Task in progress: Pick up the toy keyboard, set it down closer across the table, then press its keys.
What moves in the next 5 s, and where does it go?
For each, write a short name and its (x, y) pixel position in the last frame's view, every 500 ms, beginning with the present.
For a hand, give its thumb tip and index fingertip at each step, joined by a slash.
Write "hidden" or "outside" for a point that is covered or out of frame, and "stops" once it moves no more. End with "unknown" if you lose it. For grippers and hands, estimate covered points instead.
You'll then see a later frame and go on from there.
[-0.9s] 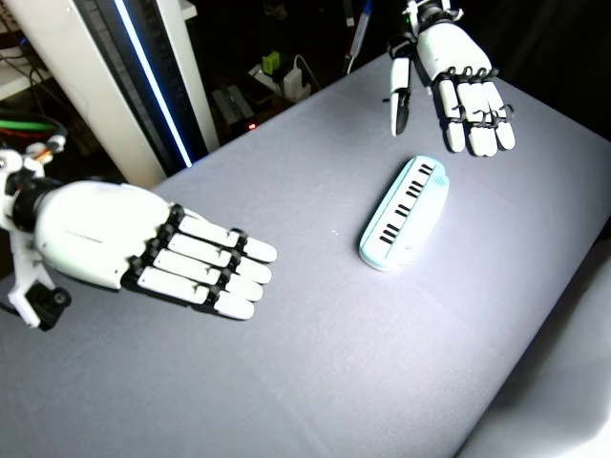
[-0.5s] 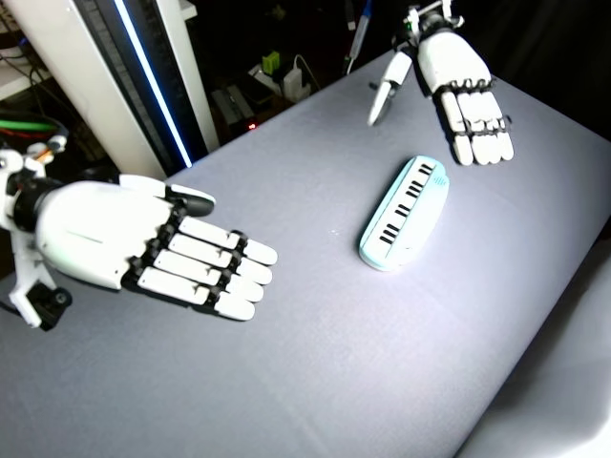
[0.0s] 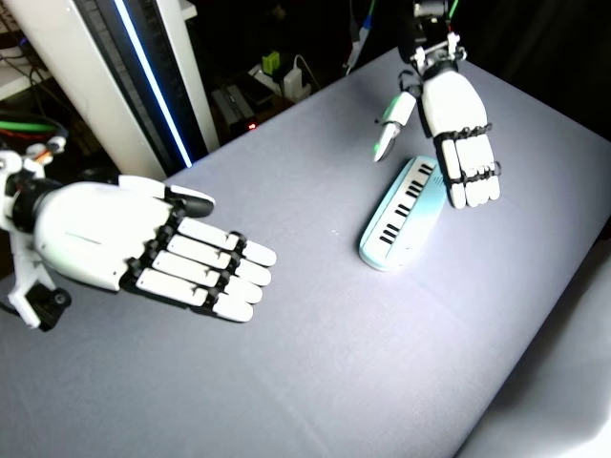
light blue toy keyboard: (405, 214) (405, 214) (405, 214) (405, 215) (406, 218) (407, 219) (400, 217) (389, 215) (362, 228) (324, 249) (285, 271)
left robot hand: (213, 205)/(275, 259) (213, 208)/(273, 262) (212, 209)/(272, 263) (211, 210)/(271, 263) (211, 210)/(271, 263) (212, 212)/(271, 263) (212, 211)/(271, 261) (211, 208)/(270, 256) (210, 196)/(269, 239) (209, 178)/(268, 213) (207, 160)/(267, 187)
right robot hand: (376, 160)/(459, 207) (368, 177)/(446, 224) (373, 178)/(441, 228) (381, 187)/(442, 236) (385, 194)/(441, 241) (387, 196)/(438, 241) (381, 194)/(432, 236) (373, 191)/(423, 229) (351, 198)/(393, 238) (320, 213)/(348, 257) (289, 227)/(304, 276)

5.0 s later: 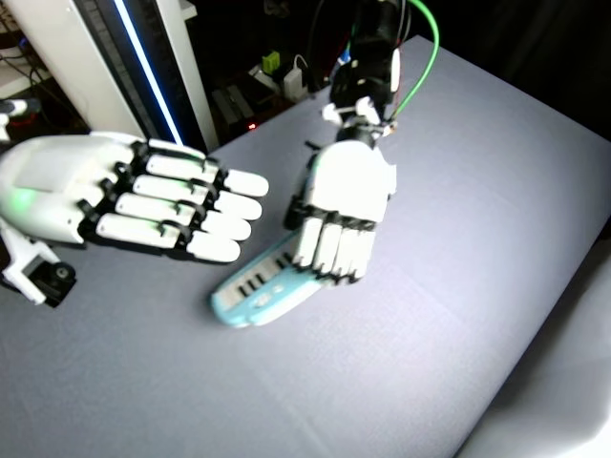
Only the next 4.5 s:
left robot hand: (207, 160)/(267, 187) (214, 162)/(267, 184) (201, 162)/(261, 190) (212, 190)/(272, 221) (232, 215)/(287, 255) (238, 222)/(293, 265) (231, 220)/(290, 254) (225, 226)/(281, 271) (221, 215)/(279, 255) (201, 185)/(254, 226)
right robot hand: (289, 227)/(304, 276) (282, 238)/(290, 308) (277, 199)/(309, 273) (350, 162)/(422, 202) (387, 141)/(480, 159) (389, 139)/(482, 155) (390, 138)/(483, 153) (390, 137)/(484, 153) (386, 135)/(478, 150) (382, 103)/(486, 122)

